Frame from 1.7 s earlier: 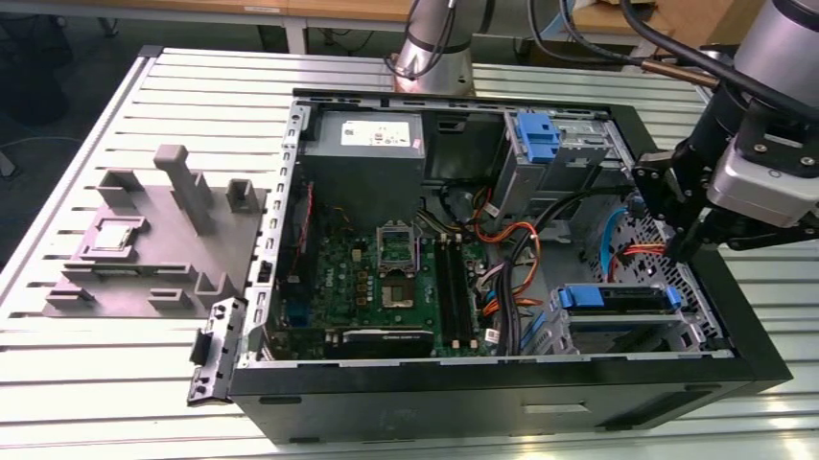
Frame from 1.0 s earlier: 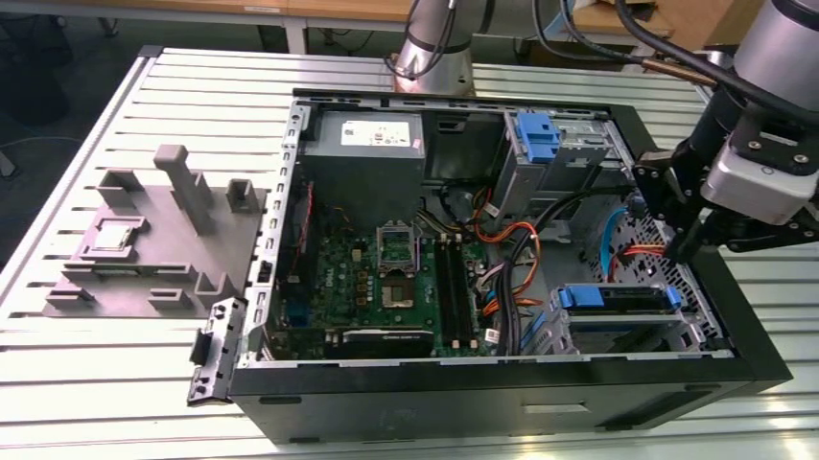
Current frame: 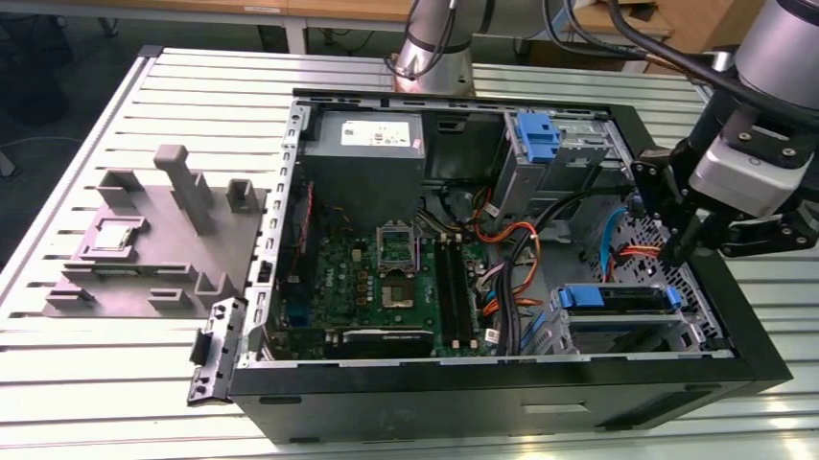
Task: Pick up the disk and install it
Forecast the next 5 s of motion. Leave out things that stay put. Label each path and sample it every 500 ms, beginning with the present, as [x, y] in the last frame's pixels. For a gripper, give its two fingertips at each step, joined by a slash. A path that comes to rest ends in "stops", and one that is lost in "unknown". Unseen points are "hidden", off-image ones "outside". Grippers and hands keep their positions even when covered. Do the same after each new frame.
gripper: [673, 257]/[681, 262] [673, 259]/[681, 264] [674, 261]/[681, 266] [674, 263]/[681, 268] [673, 265]/[680, 270] [672, 267]/[678, 272] [671, 268]/[677, 274] stops

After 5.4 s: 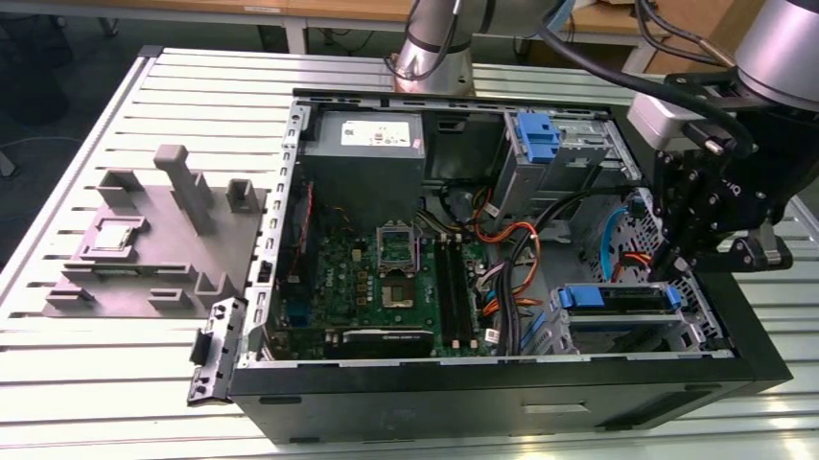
gripper: [666, 271]/[670, 277] [663, 268]/[667, 275] [663, 268]/[666, 274] [663, 268]/[666, 274] [663, 268]/[666, 274] [663, 268]/[666, 274] [662, 269]/[665, 276] [661, 274]/[664, 281] [657, 275]/[660, 282] [654, 278]/[657, 285] [652, 279]/[655, 286]

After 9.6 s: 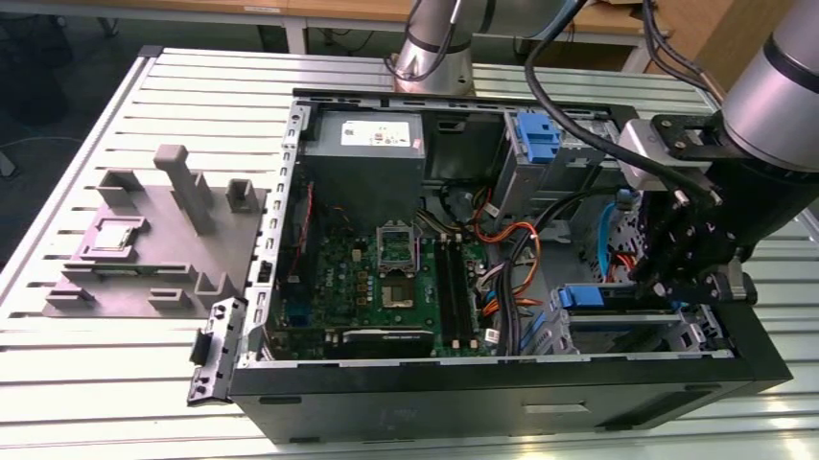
gripper: [646, 285]/[651, 296] [647, 277]/[656, 297] [651, 275]/[658, 290] [655, 282]/[655, 282] [655, 282]/[655, 282] [655, 282]/[655, 282] [655, 282]/[655, 282] [643, 282]/[643, 282] [638, 282]/[639, 283] [643, 273]/[644, 273] [644, 259]/[644, 259]

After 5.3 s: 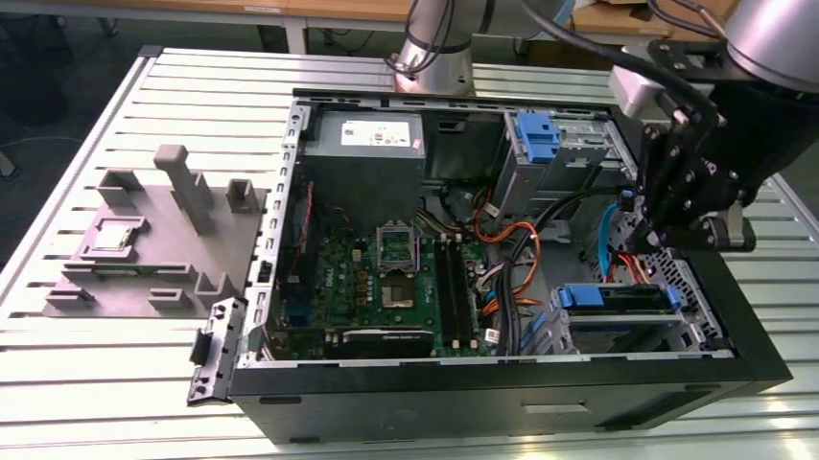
gripper: [642, 250]/[642, 250] [638, 232]/[638, 232] [635, 214]/[635, 214] [634, 208]/[634, 208] [627, 202]/[627, 202] [625, 199]/[625, 200] [622, 196]/[624, 200] stops

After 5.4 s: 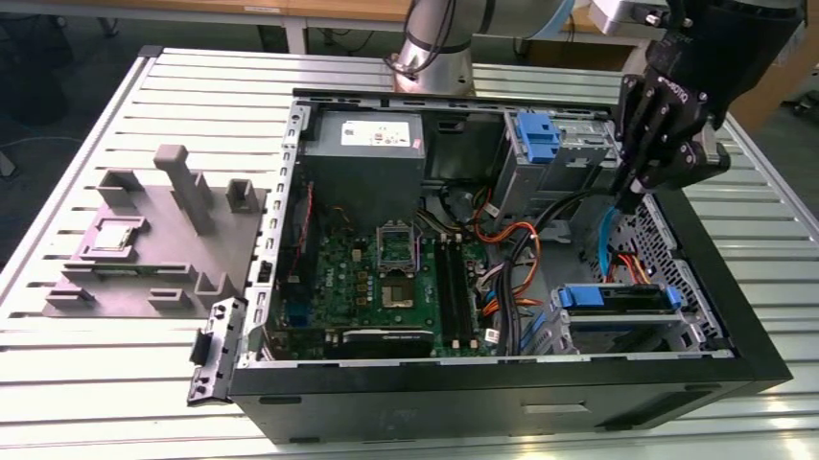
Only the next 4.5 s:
blue SATA cable: [609, 231] [608, 234] [607, 237] [607, 239] [607, 241] [607, 244] stops
gripper: [620, 197]/[626, 208] [622, 204]/[628, 214] [622, 210]/[628, 221] [622, 219]/[625, 224] [623, 226]/[625, 230] [624, 228]/[630, 237] [627, 234]/[631, 240] [627, 238]/[630, 242] [624, 240]/[627, 245] [625, 246]/[628, 250]

